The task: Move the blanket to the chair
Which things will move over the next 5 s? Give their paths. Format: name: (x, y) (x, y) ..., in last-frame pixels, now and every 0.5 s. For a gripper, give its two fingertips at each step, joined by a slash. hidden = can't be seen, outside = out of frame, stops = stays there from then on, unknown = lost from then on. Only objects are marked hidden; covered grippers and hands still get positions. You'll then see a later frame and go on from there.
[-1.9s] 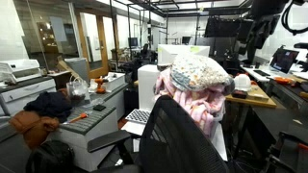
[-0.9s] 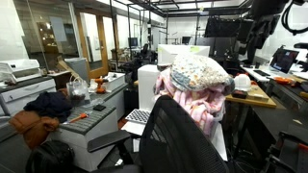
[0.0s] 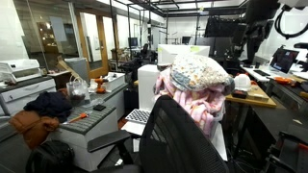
gripper: (252, 52)/(237, 56) (235, 58)/(219, 61) (226, 56)/(209, 59) (214, 55)/(197, 57) (199, 56)/(183, 57) (191, 58)/(175, 59) (186, 59)/(171, 59) (184, 65)/(171, 64) (188, 65)/(177, 65) (189, 63)/(185, 64) (195, 59)/(195, 59)

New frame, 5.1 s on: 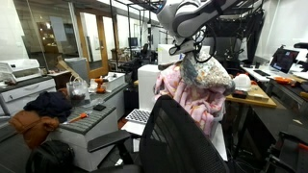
floral patchwork blanket: (204, 71) (211, 56) (220, 53) (223, 50) (218, 50) (212, 51) (208, 53) (205, 56) (202, 63) (197, 70) (190, 77)
gripper: (198, 57)/(197, 57) (226, 24)/(225, 25) outside outside outside outside outside outside (175, 2)/(174, 2) (165, 17)/(164, 18) (154, 35)/(153, 36)

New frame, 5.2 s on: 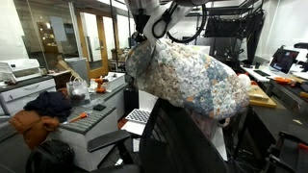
floral patchwork blanket: (188, 79) (182, 88) (178, 105) (178, 114) (180, 118) (178, 118) (174, 120) (171, 123) stops
gripper: (151, 42)/(150, 43) (144, 60)/(143, 60) (134, 88)/(134, 89) (133, 115)/(133, 117) (137, 133)/(136, 138) (133, 108)/(126, 126) (126, 83)/(111, 99) (140, 49)/(124, 55) (172, 42)/(157, 46) (205, 51)/(189, 54) (225, 70)/(208, 72)

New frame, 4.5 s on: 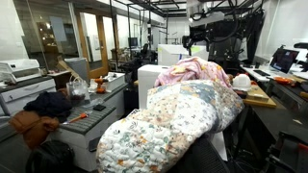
floral patchwork blanket: (169, 124) (169, 124) (169, 124) (169, 124) (169, 124) (169, 124) (169, 126) (169, 128) (170, 127) (171, 125) (175, 120)
gripper: (207, 52)/(191, 55) (226, 71)/(208, 73) (222, 81)/(206, 82) (218, 77)/(205, 78) (215, 77)/(205, 79) (216, 82)/(210, 86) (213, 93)/(212, 97) (211, 101)/(213, 104) (211, 102)/(211, 102) (213, 99)/(213, 99) (206, 82)/(207, 82)

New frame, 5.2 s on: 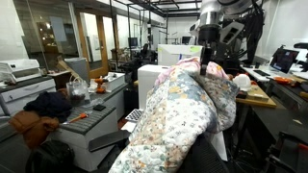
floral patchwork blanket: (178, 117) (178, 110) (178, 107) (177, 104) (179, 105) (179, 117) (179, 123) stops
gripper: (202, 75)/(202, 75) (190, 64)/(190, 63) (179, 61)/(179, 61) (175, 59)/(175, 59) (177, 55)/(177, 55) (178, 57)/(175, 54) (179, 55)/(170, 53) (197, 66)/(186, 66) (216, 77)/(207, 79) (217, 88)/(210, 91) (215, 93)/(208, 98)

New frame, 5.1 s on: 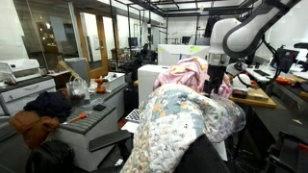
floral patchwork blanket: (179, 123) (178, 124) (177, 126) (177, 127) (178, 127) (178, 127) (177, 129) (175, 130) (177, 132) (182, 135) (186, 138)
black mesh office chair: (167, 144) (167, 144) (167, 144) (168, 144) (168, 144) (168, 144) (168, 144) (169, 144) (171, 145) (173, 146) (175, 147)
gripper: (215, 93)/(207, 99) (211, 99)/(203, 107) (204, 108)/(198, 113) (205, 103)/(200, 106) (211, 85)/(204, 92) (220, 89)/(212, 97) (221, 105)/(213, 114) (210, 117)/(204, 126) (206, 123)/(205, 132) (208, 119)/(210, 126) (202, 108)/(201, 113)

